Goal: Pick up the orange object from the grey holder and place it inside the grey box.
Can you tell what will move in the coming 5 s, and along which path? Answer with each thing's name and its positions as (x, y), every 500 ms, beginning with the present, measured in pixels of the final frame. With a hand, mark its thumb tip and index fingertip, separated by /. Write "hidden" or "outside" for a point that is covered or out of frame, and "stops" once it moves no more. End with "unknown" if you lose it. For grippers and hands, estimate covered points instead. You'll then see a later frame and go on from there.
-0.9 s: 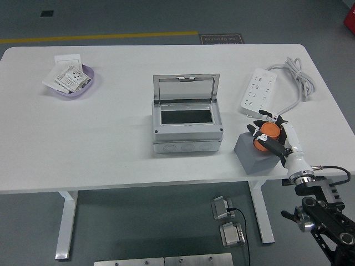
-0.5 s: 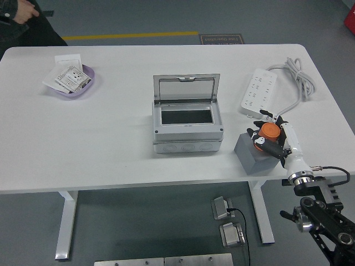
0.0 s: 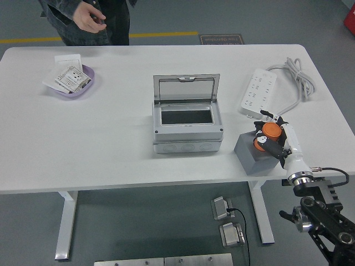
orange cylinder: (267, 137) (265, 136) (265, 131) (247, 109) (215, 102) (193, 103) (191, 110) (192, 111) (190, 116) (191, 122) (191, 122)
white and black robot hand: (257, 132)/(261, 111) (256, 131)/(254, 116) (255, 124)/(252, 112) (232, 107)/(229, 94) (200, 103)/(196, 93) (177, 106)/(172, 98) (176, 115)/(169, 109) (178, 116)/(171, 110) (163, 123)/(167, 105) (163, 116)/(171, 98) (164, 86)/(173, 69)
human hand on the left: (105, 18)/(105, 26) (155, 75)/(142, 97) (161, 95)/(152, 111) stops
human hand on the right: outside (209, 58)/(215, 65) (204, 93)/(220, 109) (205, 95)/(219, 108) stops

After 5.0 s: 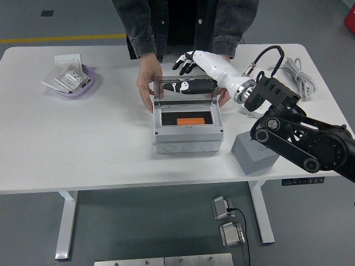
transparent hinged box lid: (186, 90) (186, 90) (186, 90) (186, 93) (187, 102) (187, 113) stops
white and black robot hand: (164, 86)/(173, 69) (158, 68)/(169, 55) (174, 75)/(186, 65) (176, 92)/(186, 79) (177, 103)/(186, 89) (182, 112)/(191, 97) (208, 102)/(215, 87) (258, 91)/(260, 73) (293, 73)/(287, 66) (301, 61)/(291, 62) (302, 57)/(292, 57)
human hand on the left: (162, 97)/(152, 112) (162, 97)/(152, 112) (162, 97)/(152, 112) (162, 97)/(152, 112) (161, 96)/(152, 112) (155, 83)/(149, 98) (133, 30)/(139, 42) outside outside outside outside

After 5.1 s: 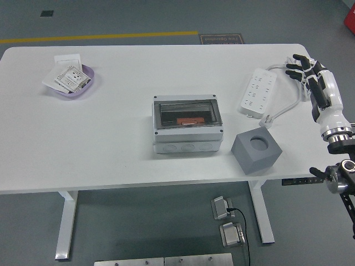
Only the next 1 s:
white and black robot hand: (303, 57)/(293, 56) (305, 55)/(297, 54) (315, 52)/(307, 50)

